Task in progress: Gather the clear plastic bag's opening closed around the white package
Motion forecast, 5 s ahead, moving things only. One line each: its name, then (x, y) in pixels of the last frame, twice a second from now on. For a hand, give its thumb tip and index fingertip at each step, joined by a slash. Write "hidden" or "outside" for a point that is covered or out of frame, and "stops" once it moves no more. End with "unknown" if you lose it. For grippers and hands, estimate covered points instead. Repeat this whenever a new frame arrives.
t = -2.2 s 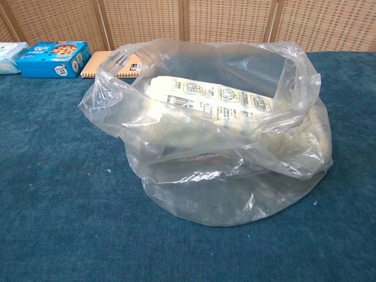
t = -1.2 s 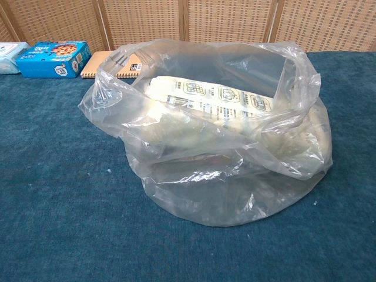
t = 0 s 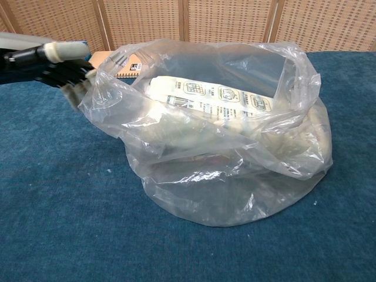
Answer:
clear plastic bag: (215, 126) (224, 125) (240, 124) (239, 124) (239, 124) (241, 122) (242, 119) (241, 120) stops
white printed package: (230, 121) (240, 122) (251, 127) stops
left robot hand: (89, 50)/(104, 94) (162, 37)/(164, 96) (167, 9)/(174, 70) (137, 10)/(148, 71) (151, 2)/(160, 63) (188, 4)/(201, 48) (187, 0)/(210, 25) (167, 0)/(186, 40) (145, 0)/(157, 57) (134, 0)/(156, 27) (152, 0)/(175, 30)

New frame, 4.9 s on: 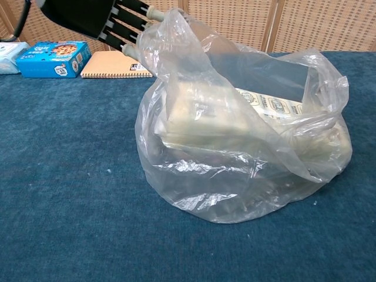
left robot hand: (150, 0)/(176, 22) (160, 0)/(171, 63) (125, 0)/(138, 62) (134, 0)/(145, 61) (157, 0)/(165, 61) (162, 0)/(172, 51) (162, 0)/(174, 46) (166, 0)/(179, 45) (170, 0)/(188, 44) (178, 0)/(204, 45) (184, 0)/(215, 39)

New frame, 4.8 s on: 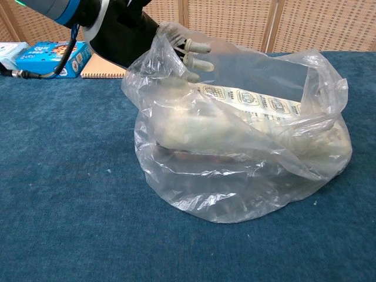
clear plastic bag: (236, 123) (237, 122) (236, 115) (231, 107) (233, 104) (235, 106) (237, 108) (241, 103) (241, 98) (238, 96) (236, 95)
left robot hand: (182, 0)/(211, 49) (186, 0)/(222, 22) (167, 0)/(175, 0) (147, 0)/(154, 0) (152, 0)/(159, 0) (169, 0)/(176, 0) (186, 0)/(194, 0) outside outside outside outside
right robot hand: outside outside outside outside outside (351, 74)/(350, 15) (344, 73)/(343, 16) (337, 75)/(337, 20) (334, 67)/(335, 13) (329, 45)/(332, 0) (314, 41)/(326, 0)

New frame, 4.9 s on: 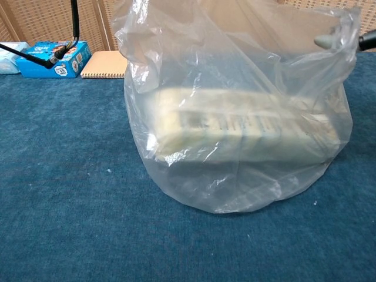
clear plastic bag: (236, 95) (237, 92) (238, 89) (239, 87) (243, 87) (245, 89) (245, 90) (243, 91) (241, 92) stops
white printed package: (245, 127) (242, 126) (239, 125) (234, 122) (233, 122) (232, 122) (231, 121) (229, 121) stops
left robot hand: outside outside outside outside outside outside (227, 0)/(262, 0) (238, 0)/(274, 0) (252, 0)/(289, 0) (266, 0)/(302, 0) (273, 0)/(312, 0)

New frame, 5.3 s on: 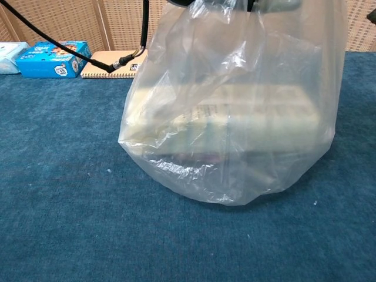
clear plastic bag: (237, 91) (232, 90) (227, 89) (220, 83) (214, 74) (215, 75) (222, 81) (228, 85) (230, 85) (235, 86) (229, 75)
white printed package: (224, 119) (221, 118) (219, 118) (215, 114) (209, 107) (211, 108) (216, 112) (216, 112) (216, 112) (217, 112) (221, 102)
left robot hand: (267, 0)/(307, 0) (258, 0)/(296, 0) (249, 0)/(288, 0) outside outside outside outside outside (254, 0)/(292, 0) (276, 0)/(314, 0) outside

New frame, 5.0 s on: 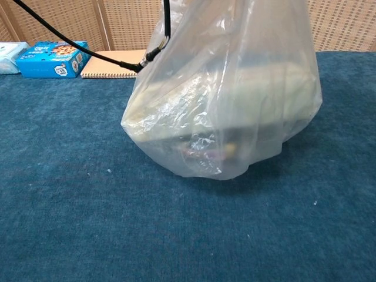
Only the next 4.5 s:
clear plastic bag: (229, 75) (222, 62) (225, 68) (224, 84) (225, 96) (229, 99) (242, 103) (235, 93) (228, 75) (225, 53)
white printed package: (221, 102) (220, 86) (213, 104) (212, 117) (213, 119) (214, 121) (227, 128) (222, 120) (221, 98) (231, 67)
left robot hand: outside outside outside outside (241, 0)/(273, 0) (288, 0)/(323, 0) (327, 0)/(362, 0) outside outside outside

